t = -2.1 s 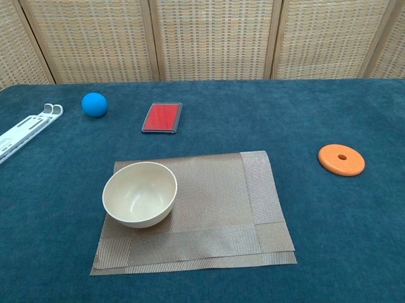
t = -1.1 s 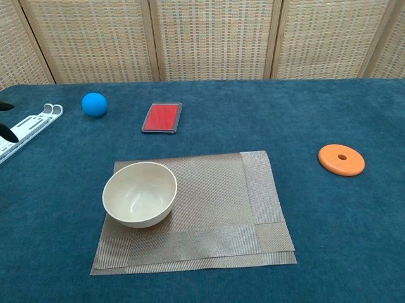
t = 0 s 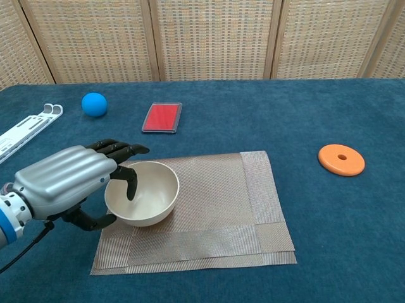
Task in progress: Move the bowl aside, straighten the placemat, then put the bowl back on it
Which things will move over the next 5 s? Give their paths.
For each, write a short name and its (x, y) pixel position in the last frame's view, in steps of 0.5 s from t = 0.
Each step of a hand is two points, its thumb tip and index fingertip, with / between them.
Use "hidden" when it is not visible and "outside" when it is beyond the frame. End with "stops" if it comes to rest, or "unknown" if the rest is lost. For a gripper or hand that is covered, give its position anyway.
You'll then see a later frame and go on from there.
cream bowl: (142, 193) (145, 184) (104, 162) (35, 150) (5, 170) (1, 179) stops
left robot hand: (115, 217)/(130, 199) (119, 205)/(124, 200) (74, 174)/(80, 164) (9, 157)/(15, 147) outside (0, 189)/(4, 148) (28, 211)/(41, 175) (60, 234)/(74, 212) (83, 249)/(87, 241) (84, 259)/(101, 244) (87, 264)/(100, 251)

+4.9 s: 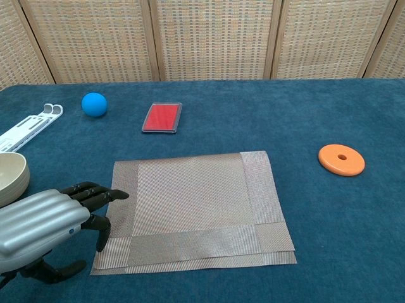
beige woven placemat: (193, 213) (193, 213) (193, 212) (194, 211) (194, 211) (193, 211) (188, 196) (189, 168) (191, 187) stops
left robot hand: (85, 263)/(99, 251) (92, 266)/(103, 255) (96, 266)/(105, 257) (101, 261)/(103, 260) (99, 254)/(101, 252) (104, 186)/(106, 183) (119, 104)/(120, 100) (115, 78)/(116, 74) (88, 102)/(105, 54) (35, 128)/(52, 67) outside

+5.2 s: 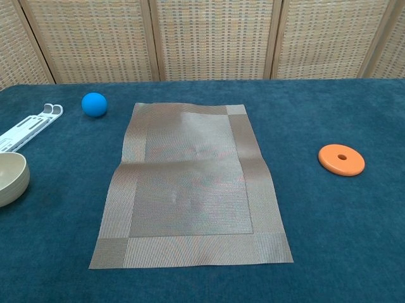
beige woven placemat: (191, 187) (191, 187) (191, 187) (191, 187) (191, 187) (191, 187) (191, 187) (190, 185) (187, 181) stops
right robot hand: outside (404, 193)/(366, 105) (302, 223)/(268, 121) (283, 249)/(254, 153) (281, 255)/(255, 161) (280, 265)/(256, 174) (278, 271)/(256, 182) (271, 256)/(255, 175) (266, 226)/(256, 163) (268, 209)/(260, 174) (268, 207)/(266, 197)

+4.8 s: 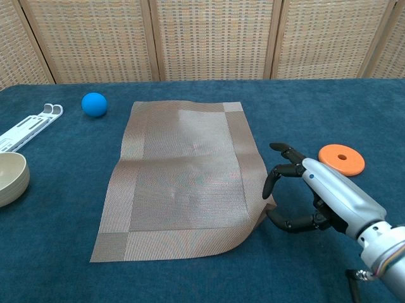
beige woven placemat: (185, 181) (184, 181) (185, 179) (203, 181) (254, 188) (295, 184) (302, 181) stops
left robot hand: outside outside outside outside outside outside outside (37, 139)/(66, 75) (99, 146)/(129, 96) (146, 152)/(170, 118) (169, 161)/(192, 132)
right robot hand: (267, 211)/(265, 198) (269, 201)/(268, 196) (275, 194)/(274, 190) (308, 179)/(306, 176) (372, 159)/(369, 155) (404, 141)/(402, 136) outside outside outside outside outside

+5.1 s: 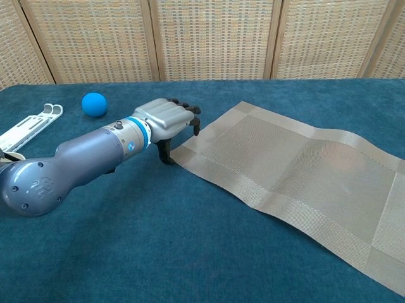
beige woven placemat: (302, 181) (303, 181) (304, 181) (309, 180) (309, 179) (304, 180) (288, 187) (273, 197) (263, 205) (257, 211) (253, 215)
left robot hand: (173, 163)/(196, 134) (175, 163)/(196, 140) (176, 162)/(192, 142) (184, 152)/(190, 147) (186, 144)/(189, 143) (180, 137)/(183, 138) (155, 147)/(159, 148) (138, 183)/(142, 186) (133, 222)/(138, 225) (122, 250)/(145, 240) (94, 276)/(158, 228)

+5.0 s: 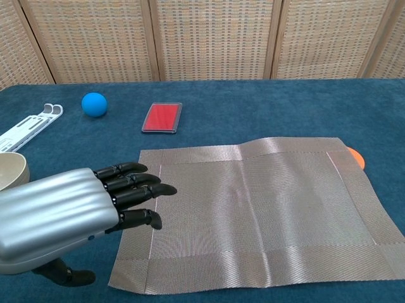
cream bowl: (1, 179) (1, 179) (1, 179) (1, 179) (2, 179) (4, 177) (24, 165) (71, 138) (168, 152) (248, 179) (259, 185)
left robot hand: (94, 276)/(158, 228) (30, 219)/(85, 158) outside outside outside outside outside (37, 161)/(39, 156) (135, 171)/(137, 168) (211, 196)/(220, 184) (206, 208)/(238, 164)

